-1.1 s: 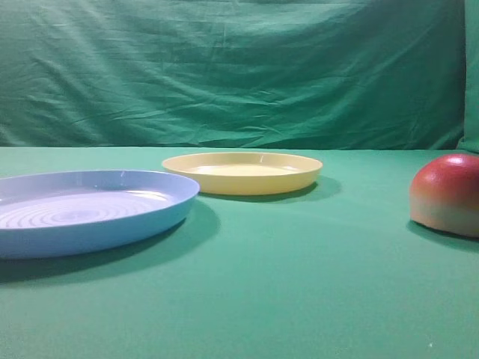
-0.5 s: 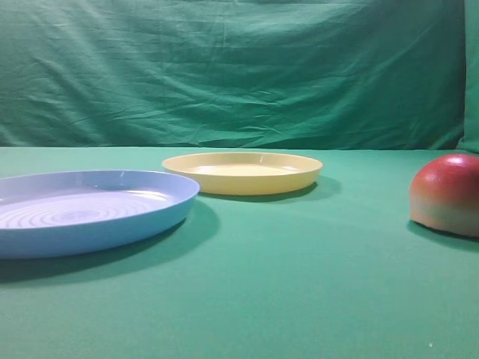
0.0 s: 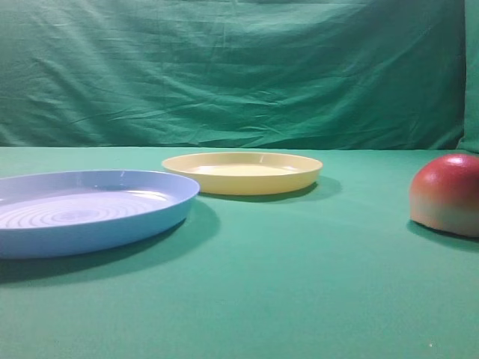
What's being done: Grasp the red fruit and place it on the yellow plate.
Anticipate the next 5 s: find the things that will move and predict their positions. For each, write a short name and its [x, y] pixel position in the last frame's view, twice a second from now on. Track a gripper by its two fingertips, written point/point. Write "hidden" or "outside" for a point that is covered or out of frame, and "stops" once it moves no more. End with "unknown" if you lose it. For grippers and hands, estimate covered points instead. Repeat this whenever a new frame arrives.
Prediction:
red fruit: [453, 195] [453, 195] [453, 195] [453, 195] [453, 195] [453, 195] [453, 195] [451, 193] [411, 128] [325, 103] [246, 146]
black robot gripper: outside outside outside outside outside outside [448, 123]/[478, 126] [431, 200]/[469, 188] [390, 133]/[431, 127] [303, 97]/[347, 92] [221, 128]/[271, 120]

